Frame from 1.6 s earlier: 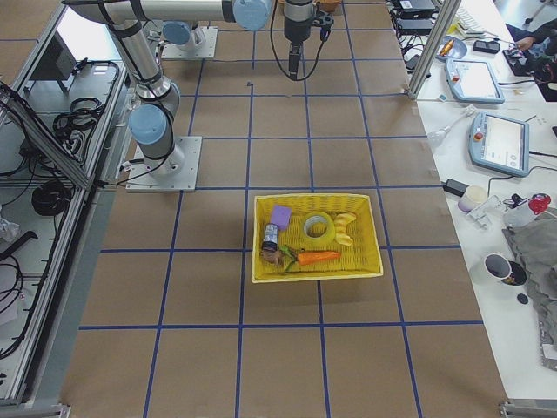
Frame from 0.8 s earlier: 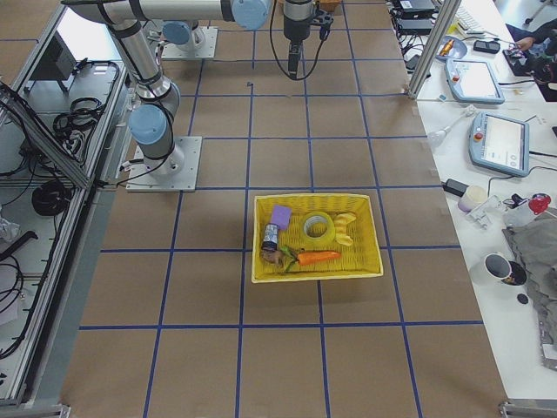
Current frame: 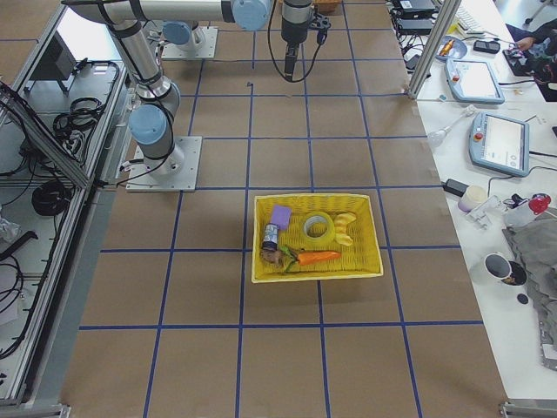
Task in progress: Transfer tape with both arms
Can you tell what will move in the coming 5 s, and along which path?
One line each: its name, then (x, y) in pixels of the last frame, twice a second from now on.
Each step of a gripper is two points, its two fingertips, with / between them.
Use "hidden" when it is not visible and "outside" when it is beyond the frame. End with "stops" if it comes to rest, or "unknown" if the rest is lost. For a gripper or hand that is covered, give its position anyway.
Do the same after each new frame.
yellow tape roll: (318, 229) (318, 229) (318, 229) (318, 229) (318, 229) (318, 229) (318, 229) (318, 229) (318, 229) (321, 199) (324, 160)
robot's right gripper: (292, 62)/(289, 79) (292, 62)/(289, 80) (292, 63)/(289, 81) (297, 70)/(293, 88) (317, 112)/(310, 129) (328, 168)/(319, 185) (324, 196)/(312, 213) (325, 209)/(313, 225) (323, 217)/(320, 222) (331, 202)/(329, 206) (337, 146)/(335, 150)

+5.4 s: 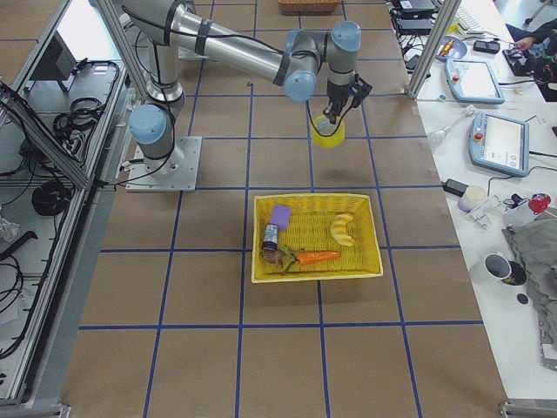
yellow tape roll: (327, 132) (317, 111) (306, 90) (301, 88) (297, 90) stops
robot's left gripper: outside outside outside outside outside outside outside outside/(303, 5) (297, 32)/(296, 43) (292, 58)/(293, 67) (296, 70)/(296, 80)
robot's right gripper: (335, 110)/(332, 113) (328, 91)/(325, 93) (317, 80)/(314, 82) (308, 79)/(305, 81) (304, 82)/(300, 84) (307, 78)/(297, 83) (324, 70)/(308, 81) (325, 74)/(313, 90) (312, 71)/(306, 87) (303, 65)/(298, 82) (293, 64)/(293, 81)

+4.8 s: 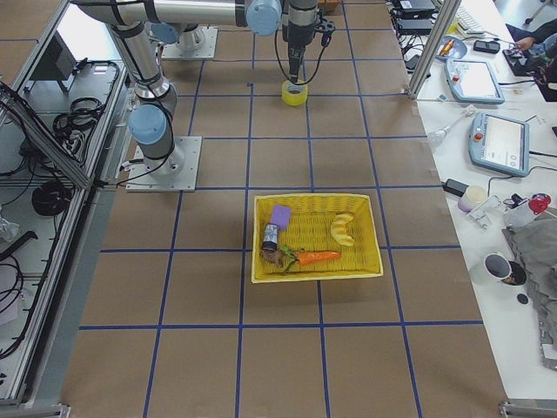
yellow tape roll: (294, 92) (295, 94) (296, 95) (302, 79) (312, 47) hidden hidden hidden hidden hidden hidden
robot's left gripper: (293, 67)/(294, 76) (299, 74)/(299, 84) (297, 82)/(298, 90) (300, 80)/(300, 82) (313, 46)/(313, 49) (315, 8)/(314, 10) outside outside outside outside outside

